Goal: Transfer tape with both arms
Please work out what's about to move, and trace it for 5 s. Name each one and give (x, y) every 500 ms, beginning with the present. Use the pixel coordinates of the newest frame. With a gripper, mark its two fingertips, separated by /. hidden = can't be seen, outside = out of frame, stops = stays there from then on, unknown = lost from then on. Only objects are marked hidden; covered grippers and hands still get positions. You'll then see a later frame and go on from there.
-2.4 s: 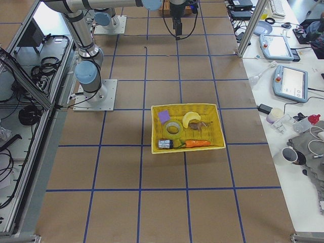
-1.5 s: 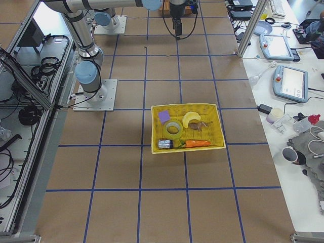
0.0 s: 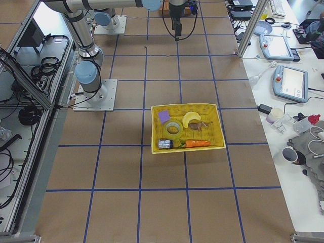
robot's right gripper: (174, 30)/(177, 40) (174, 31)/(177, 41) (174, 31)/(177, 41) (174, 31)/(177, 41) (174, 32)/(177, 42) (176, 36)/(182, 46) (181, 67)/(192, 78) (187, 115)/(201, 124) (178, 128)/(192, 136) (172, 131)/(182, 137) (176, 133)/(179, 135)

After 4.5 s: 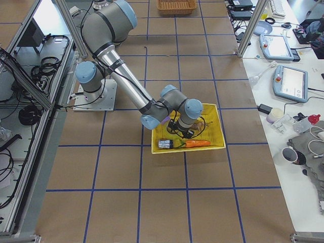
yellow tape roll: (173, 130) (172, 129) (175, 114) (182, 88) (188, 62) (182, 51) (176, 50) (171, 53) stops
robot's left gripper: outside outside outside outside outside outside outside outside outside outside/(178, 4) (174, 24)/(175, 30)
robot's right gripper: (172, 131)/(183, 137) (175, 133)/(178, 135) (184, 124)/(187, 126) (193, 90)/(196, 92) (194, 64)/(196, 66) (187, 51)/(188, 53) (176, 52)/(178, 54) (173, 51)/(177, 55) (181, 41)/(187, 50) (186, 34)/(191, 44) (185, 30)/(189, 41)

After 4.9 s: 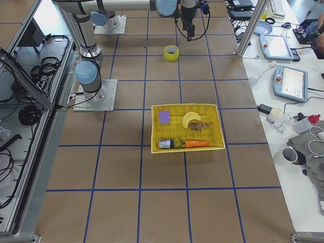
yellow tape roll: (171, 53) (171, 53) (171, 53) (172, 52) (175, 48) hidden hidden hidden hidden (178, 5) (178, 5)
robot's left gripper: (175, 17)/(176, 24) (172, 35)/(174, 41) (171, 43)/(172, 49) (170, 51)/(170, 54) (176, 43)/(176, 44) (185, 15)/(185, 16) outside outside outside/(181, 2) outside outside

